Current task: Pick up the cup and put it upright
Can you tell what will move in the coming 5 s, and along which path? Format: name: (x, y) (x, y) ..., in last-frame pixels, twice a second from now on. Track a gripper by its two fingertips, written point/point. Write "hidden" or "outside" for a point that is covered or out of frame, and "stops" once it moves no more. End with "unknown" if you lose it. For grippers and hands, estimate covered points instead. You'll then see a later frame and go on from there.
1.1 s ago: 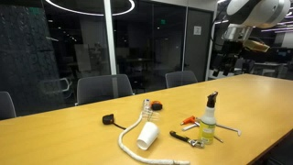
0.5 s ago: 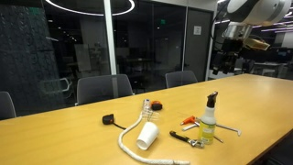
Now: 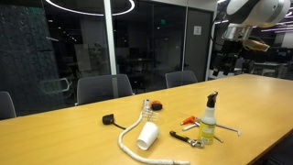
gripper: (225, 75)/(215, 76) (222, 73)/(208, 73) (206, 73)/(187, 75) (198, 84)/(178, 88) (193, 94)/(176, 99) (174, 103)/(162, 107) (154, 106)/(148, 110) (153, 107)/(150, 113) (158, 114)/(156, 121) (155, 118)/(153, 126) (151, 124)/(149, 130)

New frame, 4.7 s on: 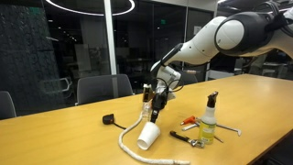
white paper cup: (148, 135) (147, 137) (146, 136) (153, 126) (158, 117) (163, 114) stops
gripper: (153, 120)/(151, 128) (150, 126)/(149, 130) (149, 127)/(149, 127) (152, 121)/(152, 121) (159, 110)/(159, 110) (163, 109)/(163, 109) (164, 115)/(164, 114) (165, 118)/(165, 116) (165, 118)/(165, 112) (164, 113)/(164, 107) (169, 101)/(166, 96)

